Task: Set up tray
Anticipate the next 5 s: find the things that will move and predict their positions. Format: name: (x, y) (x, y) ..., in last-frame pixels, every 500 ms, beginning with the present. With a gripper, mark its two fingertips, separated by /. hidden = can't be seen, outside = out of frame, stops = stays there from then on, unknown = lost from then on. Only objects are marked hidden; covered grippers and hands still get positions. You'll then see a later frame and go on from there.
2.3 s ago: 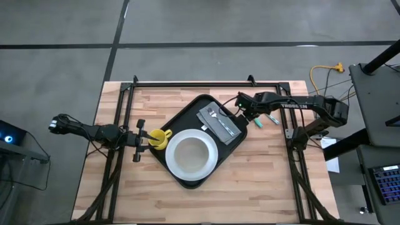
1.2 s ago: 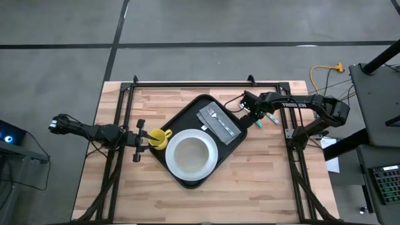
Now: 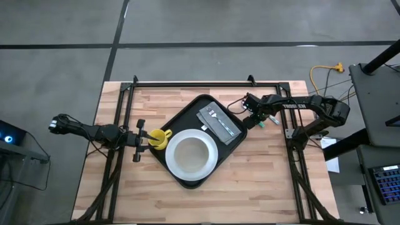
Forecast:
spoon with green handle: (251, 115) (250, 115) (244, 115) (238, 118) (232, 122) (227, 124) (224, 125) (222, 125) (220, 126) stops
robot's right gripper: (255, 120)/(258, 119) (256, 120)/(257, 119) (249, 120)/(250, 119) (241, 123)/(243, 122) (235, 126)/(236, 125) (225, 129)/(226, 127) (222, 132)/(224, 131) stops

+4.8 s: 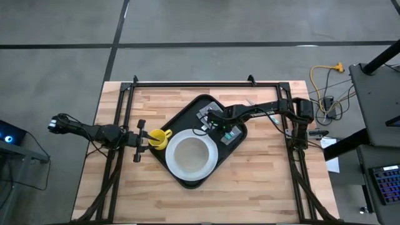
robot's right gripper: (220, 132)/(223, 129) (223, 130)/(225, 127) (226, 126)/(228, 123) (235, 126)/(236, 123) (246, 120)/(247, 118) (255, 117)/(257, 115) (257, 113)/(259, 111) (264, 113)/(266, 111) stops

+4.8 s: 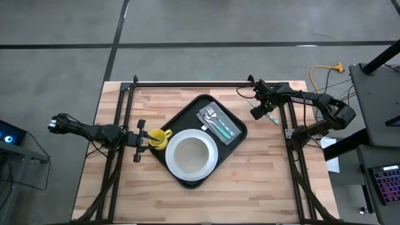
silver table knife: (264, 112) (264, 112) (264, 112) (259, 112) (248, 113) (241, 116) (235, 119) (228, 119) (226, 120) stops
robot's right gripper: (262, 111)/(264, 110) (263, 113)/(266, 111) (264, 113)/(265, 112) (259, 112)/(260, 112) (246, 113)/(246, 113) (240, 115)/(241, 115) (235, 118)/(235, 118) (227, 120)/(227, 119) (226, 120)/(226, 120) (224, 121)/(225, 120) (221, 119)/(223, 118)

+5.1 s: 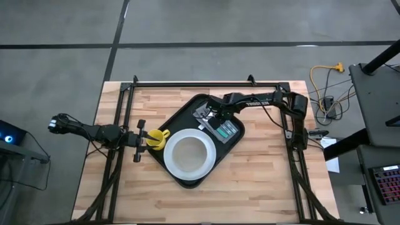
robot's right gripper: (221, 119)/(223, 118) (217, 116)/(219, 115) (206, 110)/(208, 108) (198, 111)/(200, 110) (189, 139)/(189, 136) (197, 147)/(196, 144) (205, 154)/(204, 150) (215, 164)/(215, 162) (235, 164)/(233, 161) (249, 157)/(247, 154) (254, 148)/(252, 144)

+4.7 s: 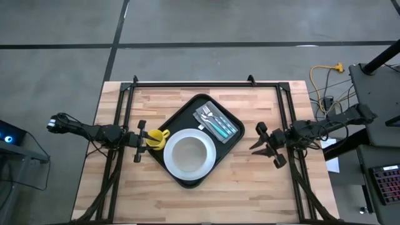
robot's right gripper: (251, 153)/(249, 150) (260, 149)/(258, 146) (271, 148)/(269, 145) (280, 159)/(278, 157) (288, 165)/(284, 163) (300, 171)/(297, 169) (300, 171)/(296, 169) (265, 147)/(263, 144) (259, 140)/(258, 137) stops

